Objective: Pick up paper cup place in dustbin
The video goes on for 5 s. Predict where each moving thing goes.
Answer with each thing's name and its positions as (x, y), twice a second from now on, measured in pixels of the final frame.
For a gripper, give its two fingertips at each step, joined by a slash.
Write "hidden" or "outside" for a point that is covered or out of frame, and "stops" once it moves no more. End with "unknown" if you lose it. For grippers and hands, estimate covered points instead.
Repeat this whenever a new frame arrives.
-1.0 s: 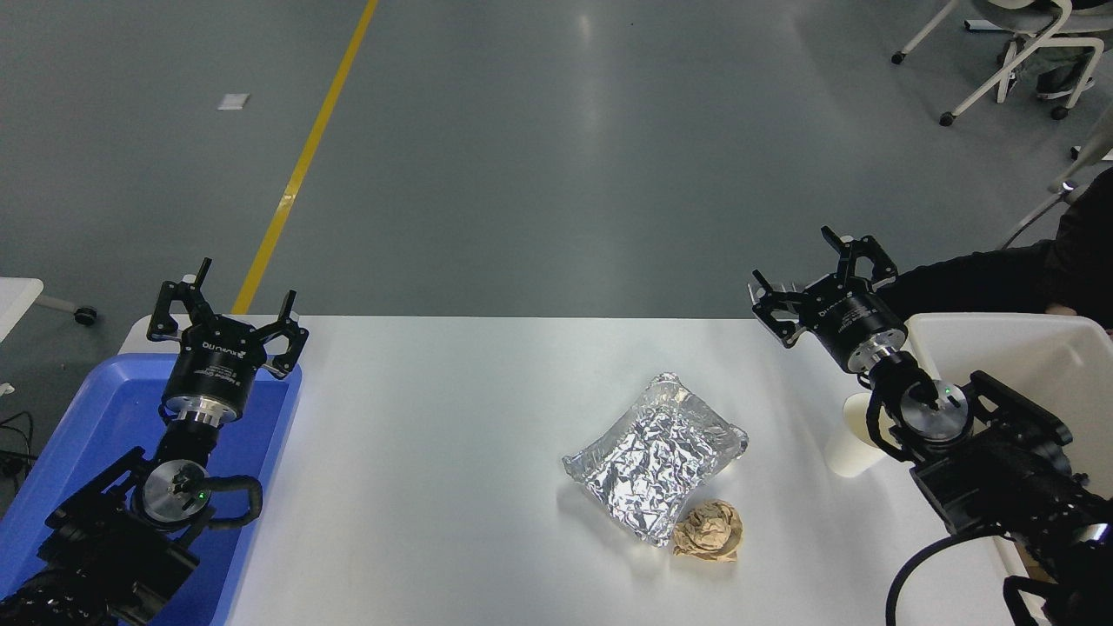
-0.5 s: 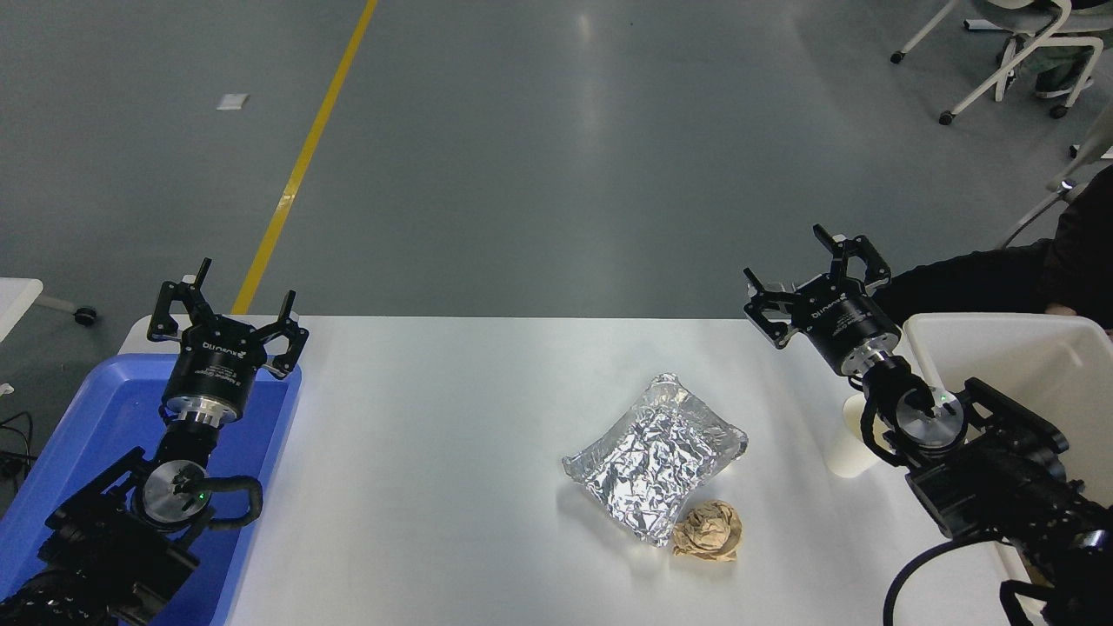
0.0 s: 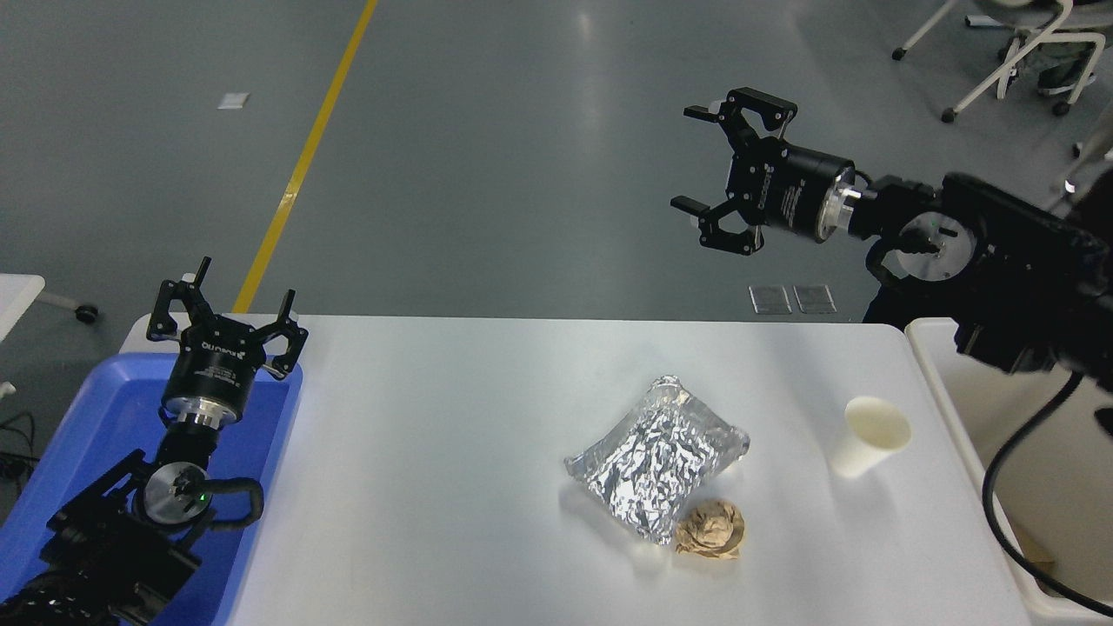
white paper cup: (866, 435) (866, 435) (866, 435) (866, 435) (866, 435) (866, 435) (866, 435) (866, 435) (868, 432) (887, 404) (929, 333)
robot's right gripper: (687, 122)/(673, 204) (656, 237)/(723, 269) (757, 293)/(851, 298) (773, 303)/(877, 308) (837, 339)/(937, 332) (918, 349)/(1007, 341) (886, 398)/(963, 401) (892, 428)/(936, 433) (904, 435)/(904, 435) (929, 399)/(929, 399) (991, 311)/(991, 311)

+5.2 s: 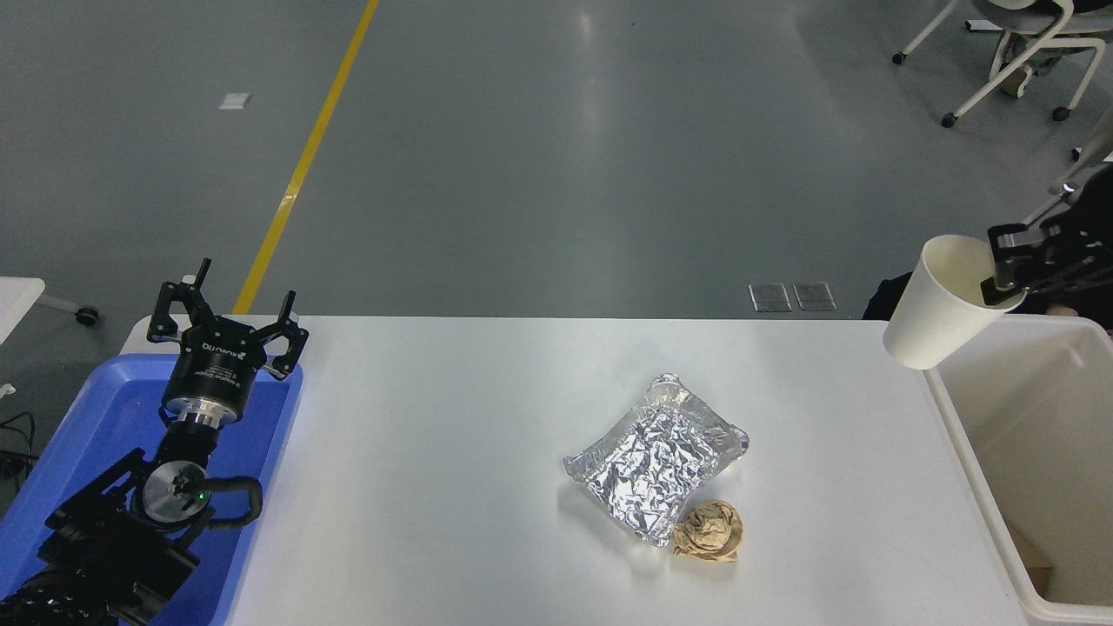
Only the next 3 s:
white paper cup: (948, 301) (1034, 263) hidden (1102, 415) (1059, 443) hidden hidden
robot's right gripper: (999, 294)/(999, 294) (1099, 260)/(1099, 260) outside outside (1057, 442)/(1107, 506) (1010, 370)/(1063, 425) (856, 314)/(923, 351)

